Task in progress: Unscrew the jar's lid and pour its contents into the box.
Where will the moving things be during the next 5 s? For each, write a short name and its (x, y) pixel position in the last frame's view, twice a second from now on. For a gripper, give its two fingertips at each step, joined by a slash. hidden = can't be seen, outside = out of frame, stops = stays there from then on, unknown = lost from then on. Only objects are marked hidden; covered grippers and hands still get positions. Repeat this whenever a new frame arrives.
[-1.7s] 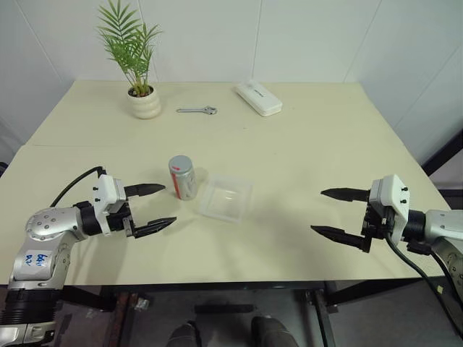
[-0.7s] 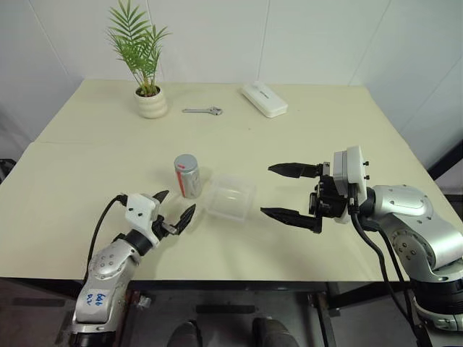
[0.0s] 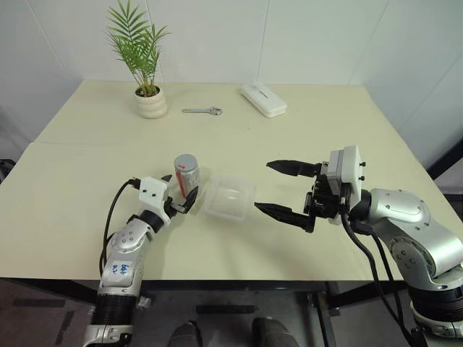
silver jar with red stripe: (188, 179) (189, 178) (189, 177) (196, 176) (209, 178) (222, 180) (226, 187) (228, 196) (225, 193) (216, 189) (218, 188)
grey lid with red arrow: (185, 163) (187, 162) (188, 162) (194, 160) (207, 159) (220, 159) (225, 166) (228, 174) (225, 173) (216, 169) (218, 169)
left gripper: (172, 174)/(198, 186) (176, 170)/(200, 179) (181, 166)/(201, 172) (191, 164)/(208, 172) (208, 166)/(220, 178) (225, 169)/(232, 185) (234, 176)/(239, 195) (240, 184)/(244, 207) (236, 182)/(241, 204) (228, 176)/(232, 197) (231, 175)/(235, 195)
right gripper: (266, 164)/(254, 203) (266, 165)/(252, 204) (265, 167)/(251, 204) (257, 161)/(241, 198) (243, 152)/(226, 186) (230, 143)/(211, 174) (223, 150)/(212, 178) (220, 160)/(220, 190) (222, 150)/(221, 185) (220, 134)/(214, 175) (213, 145)/(206, 182)

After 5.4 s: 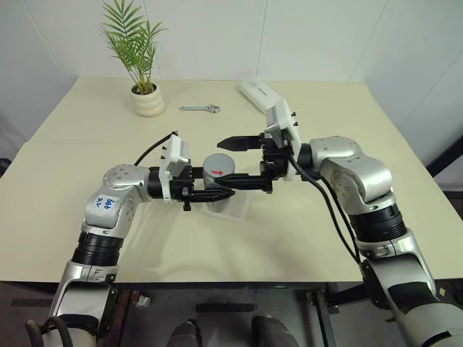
right gripper: (216, 145)/(213, 180) (263, 143)/(262, 173) (222, 138)/(217, 174) (204, 149)/(199, 183) (216, 140)/(209, 172) (256, 124)/(247, 151) (244, 129)/(237, 160) (210, 146)/(203, 180) (212, 145)/(204, 177) (244, 129)/(234, 156) (264, 115)/(254, 141)

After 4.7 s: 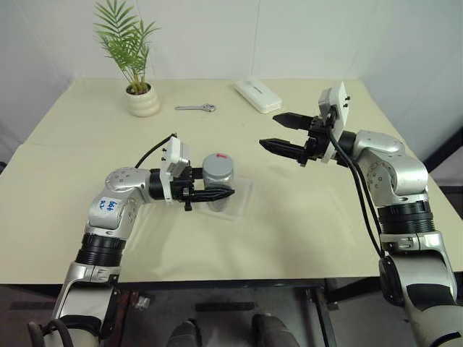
right gripper: (272, 117)/(259, 141) (259, 114)/(250, 140) (226, 131)/(217, 160) (208, 141)/(197, 172) (215, 141)/(206, 173) (224, 142)/(218, 173) (224, 137)/(220, 168) (217, 144)/(212, 173) (210, 150)/(205, 175) stops

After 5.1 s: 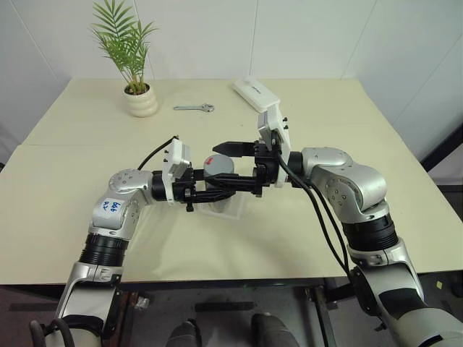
silver jar with red stripe: (218, 187) (218, 185) (213, 182) (206, 173) (200, 162) (200, 144) (211, 136) (204, 142) (163, 145) (122, 148) (104, 160)
grey lid with red arrow: (218, 166) (215, 125) (270, 161) (308, 187) (309, 194) (312, 199) stops
brown pill: hidden hidden hidden hidden hidden hidden hidden (225, 176) (222, 182) (218, 188) (219, 191)
brown pill: hidden hidden hidden hidden hidden hidden hidden (226, 188) (224, 197) (222, 205) (223, 209)
left gripper: (231, 173)/(236, 192) (231, 172)/(236, 191) (226, 170)/(231, 189) (217, 161)/(223, 178) (211, 150)/(216, 167) (210, 135)/(213, 149) (223, 137)/(227, 137) (214, 146)/(221, 141) (165, 143)/(178, 142) (116, 140)/(134, 143) (99, 148)/(120, 156)
right gripper: (212, 149)/(204, 179) (208, 115)/(200, 128) (268, 149)/(256, 164) (306, 174)/(292, 186) (289, 164)/(275, 189) (283, 172)/(268, 200) (283, 179)/(266, 203) (281, 177)/(263, 200) (281, 177)/(263, 201) stops

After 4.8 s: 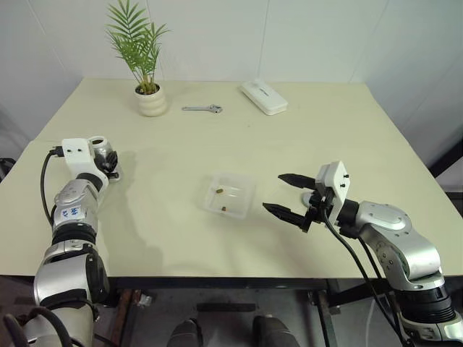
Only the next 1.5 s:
silver jar with red stripe: (105, 159) (102, 160) (98, 162) (89, 165)
left gripper: (95, 147)/(116, 151) (105, 151)/(126, 165) (114, 155)/(137, 178) (144, 170)/(161, 205)
right gripper: (278, 176)/(262, 204) (281, 173)/(267, 204) (285, 169)/(272, 203) (295, 173)/(285, 209)

